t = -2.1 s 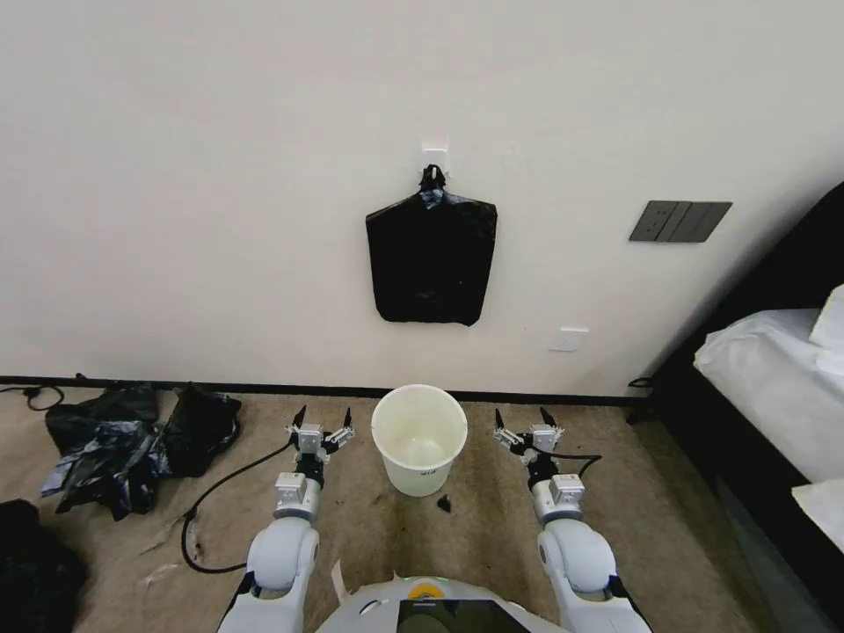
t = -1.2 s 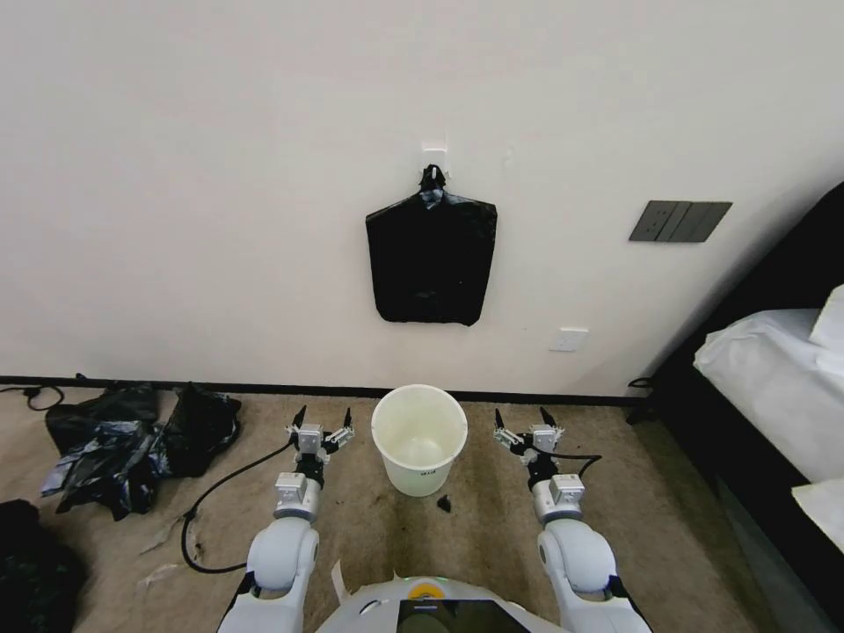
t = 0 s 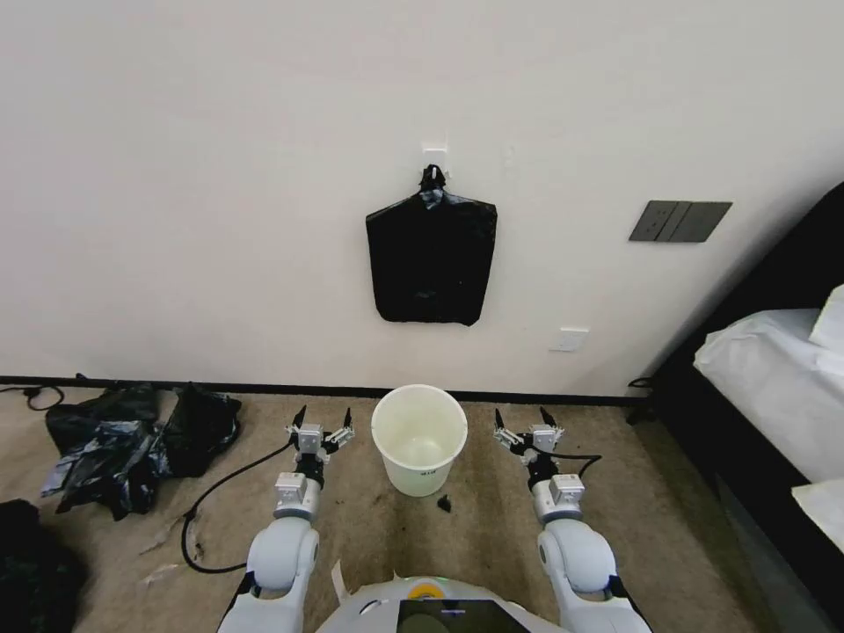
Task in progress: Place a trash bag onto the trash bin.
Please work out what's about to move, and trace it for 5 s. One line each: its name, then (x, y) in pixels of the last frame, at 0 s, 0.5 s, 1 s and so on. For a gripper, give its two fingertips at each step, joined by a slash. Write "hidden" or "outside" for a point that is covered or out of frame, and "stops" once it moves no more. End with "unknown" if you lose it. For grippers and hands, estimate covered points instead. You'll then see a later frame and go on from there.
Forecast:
robot's left gripper: (306, 406)/(349, 408) (332, 425)/(378, 428) (328, 426)/(377, 429) (308, 390)/(355, 397) (305, 397)/(353, 404) (311, 400)/(360, 409) stops
robot's right gripper: (542, 409)/(498, 410) (556, 403)/(506, 402) (548, 402)/(500, 400) (526, 380)/(483, 379) (470, 326)/(445, 314) (449, 265)/(432, 244) (447, 228)/(433, 198) (444, 211)/(433, 180) (434, 197)/(430, 184) (435, 191)/(435, 191) (431, 210)/(431, 210)

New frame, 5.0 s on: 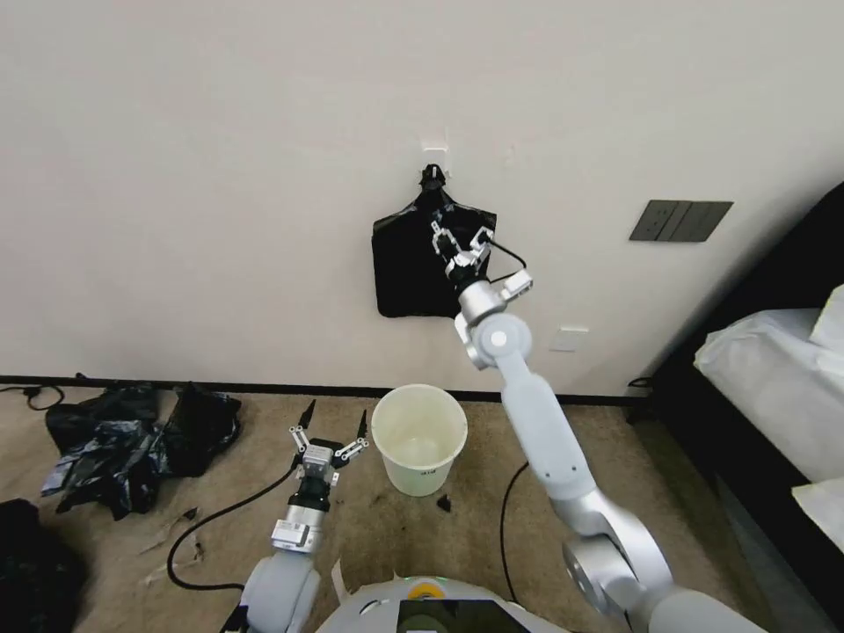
black trash bag: (431, 257) (429, 262) (431, 273) (428, 280) (426, 287) (426, 290) (423, 294) (429, 284) (434, 273) stops
robot's left gripper: (316, 401)/(365, 411) (320, 398)/(369, 409) (320, 396)/(369, 406) (323, 395)/(372, 406) (322, 397)/(371, 407) (322, 397)/(371, 407) (322, 397)/(370, 407) (324, 389)/(374, 400) (336, 331)/(388, 354) (366, 288)/(413, 319) (393, 276)/(430, 310)
robot's right gripper: (431, 210)/(431, 210) (428, 258)/(427, 258) (435, 297)/(434, 297) (432, 335)/(432, 335) (423, 362)/(423, 362) (420, 379)/(420, 379) (417, 392)/(417, 392) (420, 374)/(420, 374) (435, 337)/(435, 338) (437, 337)/(437, 337) (444, 336)/(443, 336)

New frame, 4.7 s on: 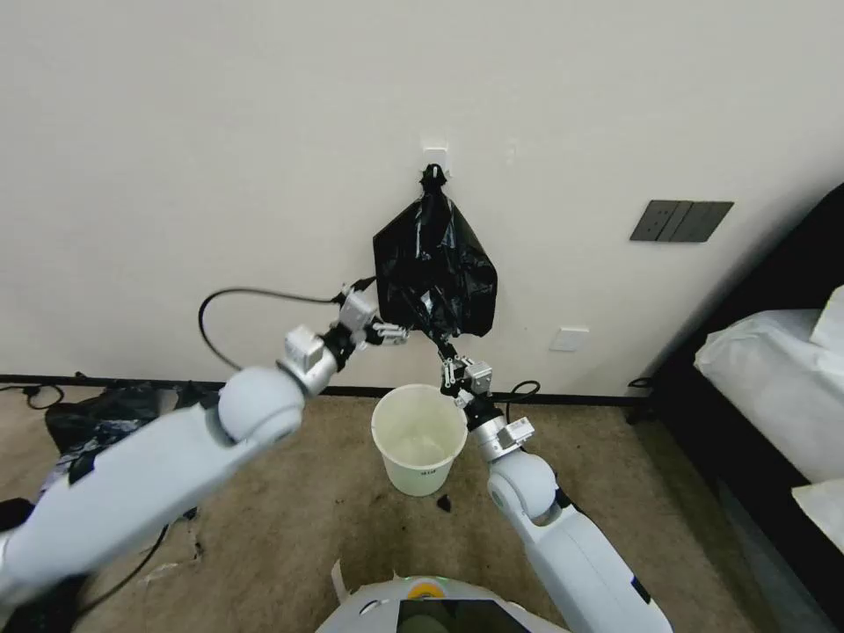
black trash bag: (434, 273) (435, 273) (436, 273) (437, 272) (436, 272) (433, 275) (422, 277) stops
robot's left gripper: (378, 277)/(420, 310) (402, 274)/(439, 306) (420, 282)/(446, 301) (428, 294)/(435, 298) (432, 287)/(432, 287) (415, 281)/(415, 281) (397, 277)/(397, 277) (399, 281)/(399, 281) stops
robot's right gripper: (439, 337)/(439, 337) (448, 335)/(447, 335) (449, 335)/(449, 335) (452, 332)/(452, 332) (453, 330)/(453, 330) (480, 332)/(456, 338) (504, 332)/(457, 343) (475, 286)/(430, 303) (460, 281)/(420, 297) (458, 274)/(434, 282) (454, 281)/(452, 282)

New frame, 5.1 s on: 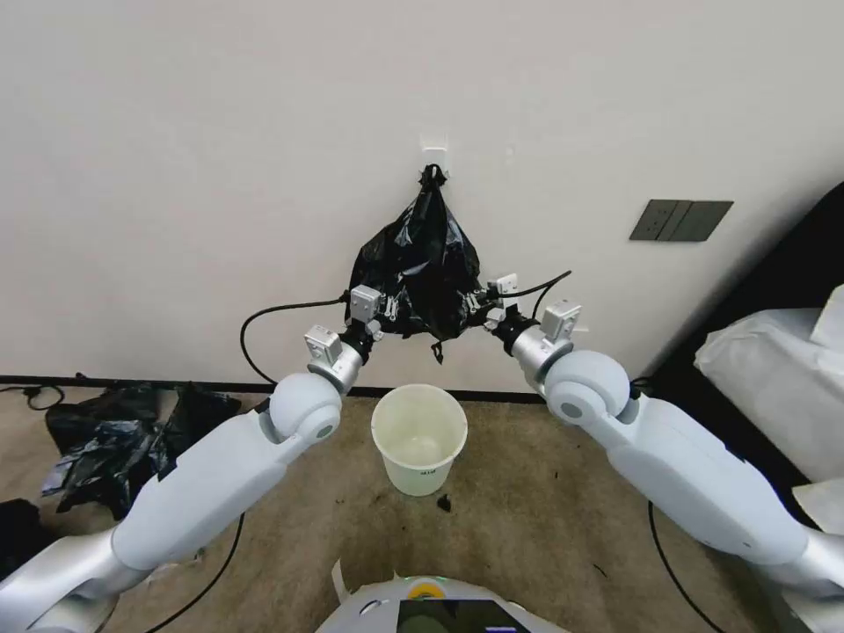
black trash bag: (417, 277) (416, 284) (414, 316) (417, 369) (429, 376) (426, 392) (424, 407) (421, 421) (419, 431) (415, 443) (415, 443)
robot's left gripper: (402, 279)/(402, 279) (383, 295)/(383, 295) (383, 315)/(383, 315) (389, 334)/(390, 334) (410, 337)/(410, 337) (402, 368)/(402, 368) (392, 403)/(393, 403) (377, 433)/(378, 433) (368, 442)/(368, 442) (356, 450)/(356, 450) (357, 448)/(358, 448)
robot's right gripper: (454, 279)/(454, 279) (456, 291)/(456, 291) (452, 312)/(452, 312) (451, 341)/(451, 341) (466, 329)/(465, 329) (460, 351)/(460, 351) (461, 402)/(461, 402) (468, 436)/(468, 436) (465, 447)/(465, 447) (468, 459)/(468, 459) (470, 460)/(470, 460)

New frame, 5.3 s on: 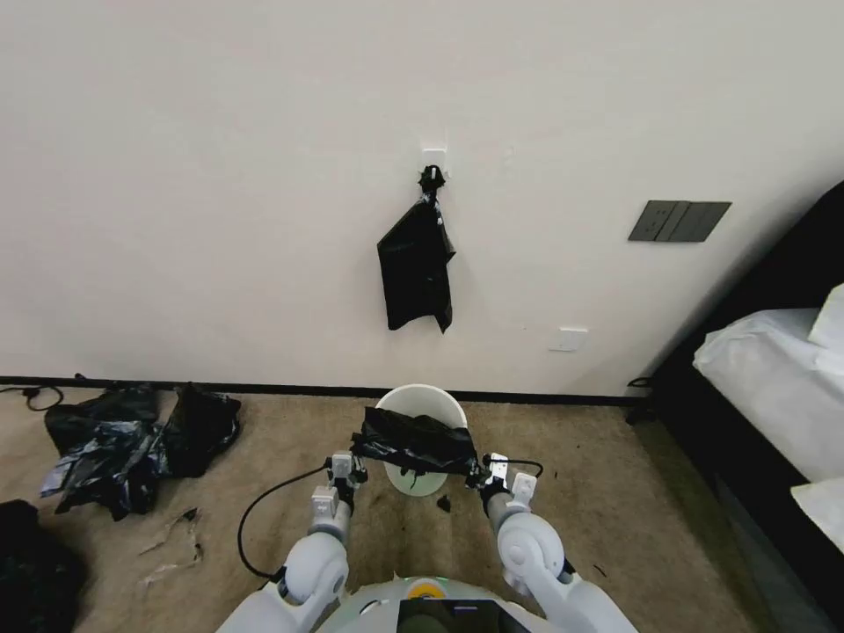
robot's left gripper: (360, 442)/(360, 442) (354, 455)/(362, 456) (336, 457)/(368, 462) (324, 450)/(364, 465) (327, 445)/(361, 474) (293, 420)/(337, 435) (280, 438)/(328, 439) (290, 452)/(338, 455) (296, 454)/(344, 458) stops
robot's right gripper: (471, 462)/(471, 462) (476, 469)/(465, 466) (489, 467)/(455, 471) (491, 462)/(451, 479) (480, 461)/(442, 488) (500, 426)/(457, 447) (486, 374)/(453, 386) (456, 368)/(432, 384) (451, 385)/(430, 403) (442, 394)/(430, 405) (436, 399)/(435, 401)

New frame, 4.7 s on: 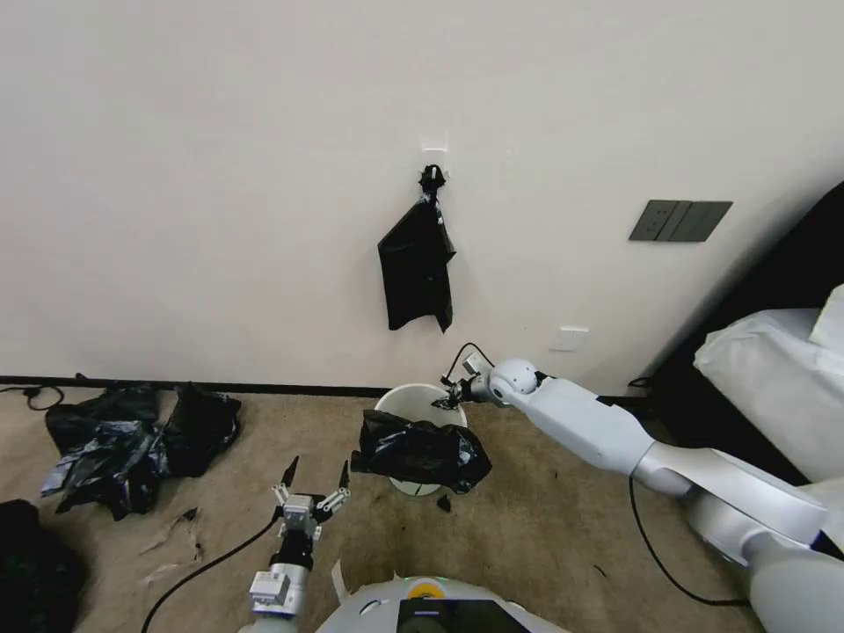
white trash bin: (419, 438) (418, 439) (427, 419) (438, 421) (448, 423) (449, 433) (441, 444) stops
robot's left gripper: (298, 458)/(346, 461) (296, 457)/(344, 459) (300, 454)/(348, 457) (300, 447)/(347, 450) (299, 447)/(345, 448) (296, 448)/(343, 450) (295, 448)/(342, 448) (304, 450)/(351, 450) (309, 452)/(355, 452) (318, 458)/(363, 456) (320, 454)/(365, 453)
robot's right gripper: (440, 396)/(432, 403) (436, 400)/(435, 401) (449, 383)/(448, 383) (465, 393)/(464, 393) (486, 407)/(485, 407) (494, 427)/(493, 426) (482, 441)/(482, 440) (486, 451)/(474, 445) (532, 429)/(495, 419) (434, 418)/(396, 432) (414, 419)/(381, 431)

